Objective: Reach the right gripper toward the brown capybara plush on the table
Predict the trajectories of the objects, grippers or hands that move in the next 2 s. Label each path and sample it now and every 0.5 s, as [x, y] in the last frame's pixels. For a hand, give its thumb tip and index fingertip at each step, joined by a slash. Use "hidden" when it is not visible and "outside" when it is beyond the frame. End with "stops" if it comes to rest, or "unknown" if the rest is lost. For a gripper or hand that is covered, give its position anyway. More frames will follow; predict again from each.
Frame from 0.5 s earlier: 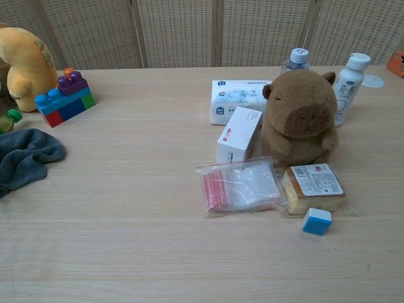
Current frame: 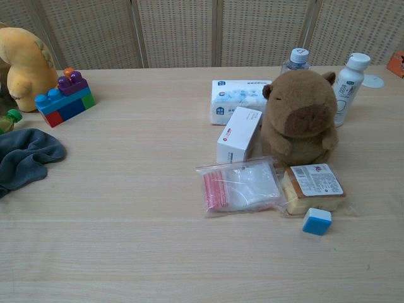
robot hand: outside [353, 124]/[341, 49] [317, 130]/[304, 55] [288, 130]/[278, 66] [291, 120]/[285, 70]

